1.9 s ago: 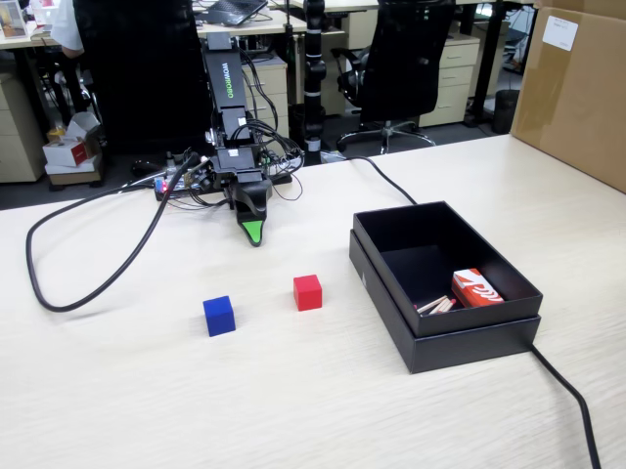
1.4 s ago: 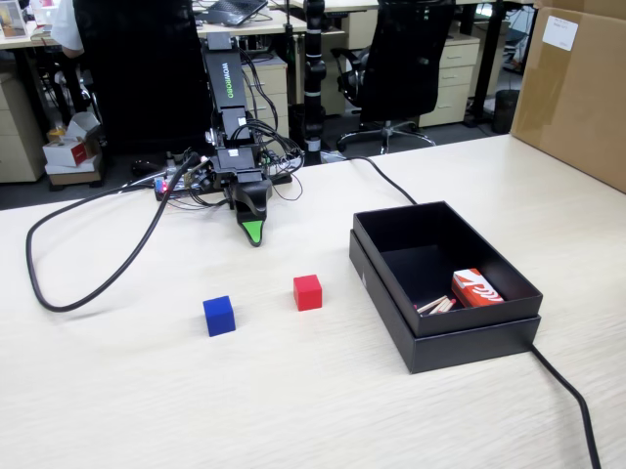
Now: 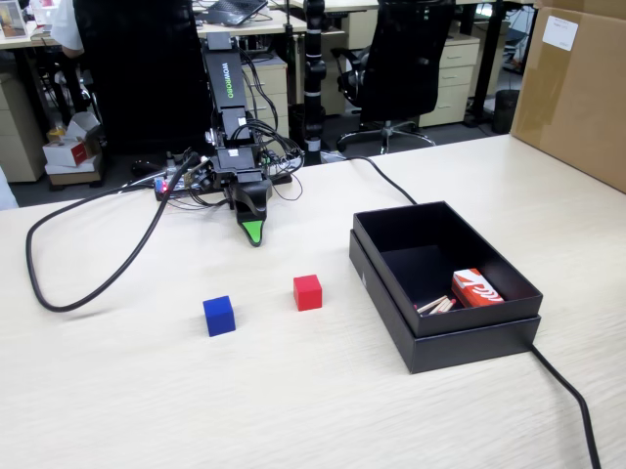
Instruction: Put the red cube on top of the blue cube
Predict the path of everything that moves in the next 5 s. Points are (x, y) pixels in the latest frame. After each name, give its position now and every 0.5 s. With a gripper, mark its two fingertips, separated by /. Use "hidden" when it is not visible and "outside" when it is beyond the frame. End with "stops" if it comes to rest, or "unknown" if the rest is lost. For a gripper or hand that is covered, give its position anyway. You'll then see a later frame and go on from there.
red cube: (307, 292) (307, 292) (307, 292) (307, 292) (307, 292) (307, 292) (307, 292) (307, 292) (306, 291) (297, 278) (266, 252)
black robot gripper: (257, 243)/(255, 245) (264, 234)/(259, 236) (271, 223)/(262, 225) (278, 213)/(266, 215) (302, 256)/(291, 243) (315, 290)/(304, 270) (316, 308)/(305, 286) (314, 315)/(304, 291) (311, 312)/(303, 291) (301, 295)/(295, 279) (270, 268)/(265, 254)

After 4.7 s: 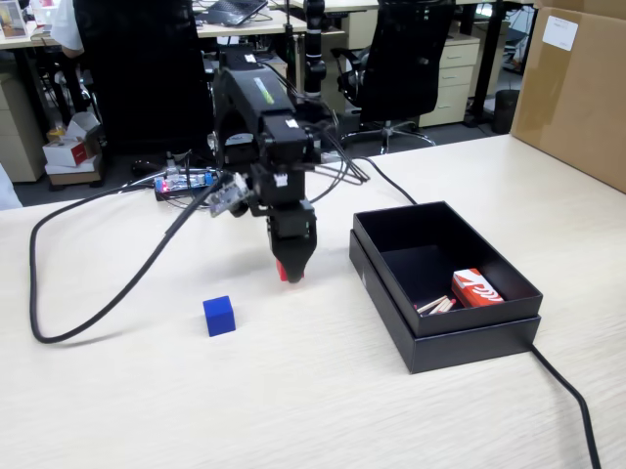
red cube: (290, 265) (250, 244) (220, 256) (213, 273) (215, 284) (217, 288) (217, 289) stops
black robot gripper: (294, 281)/(288, 267) (254, 259)/(249, 246) (221, 272)/(220, 257) (214, 291)/(213, 274) (216, 303)/(216, 285) (218, 306)/(217, 289) (218, 308)/(217, 290) (219, 309)/(218, 292) stops

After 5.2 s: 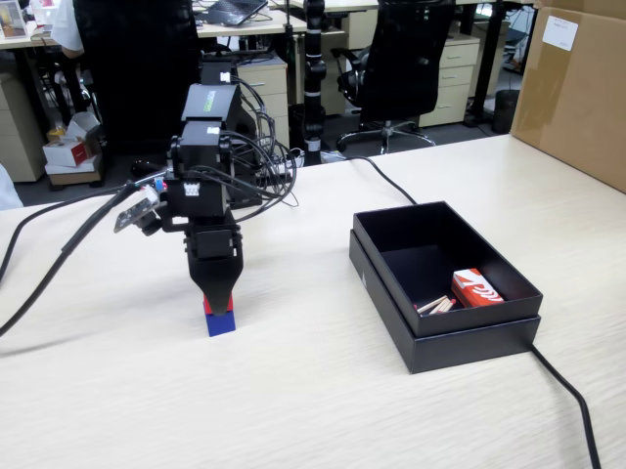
black robot gripper: (219, 314)/(217, 295) (219, 314)/(217, 296) (219, 313)/(218, 295) (217, 310)/(216, 291) (217, 307)/(216, 288) (217, 307)/(216, 289) (218, 308)/(217, 290) (220, 312)/(218, 292) (224, 310)/(221, 287) (238, 283)/(233, 264) (256, 237)/(251, 226)

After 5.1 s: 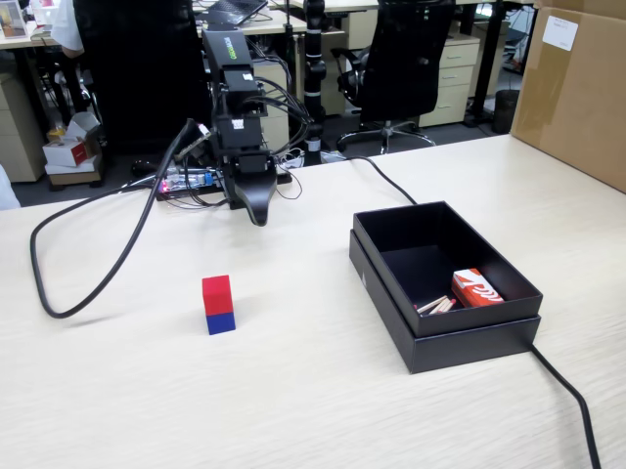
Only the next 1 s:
black robot gripper: (261, 225)/(255, 216) (261, 234)/(258, 241) (259, 229)/(256, 244)

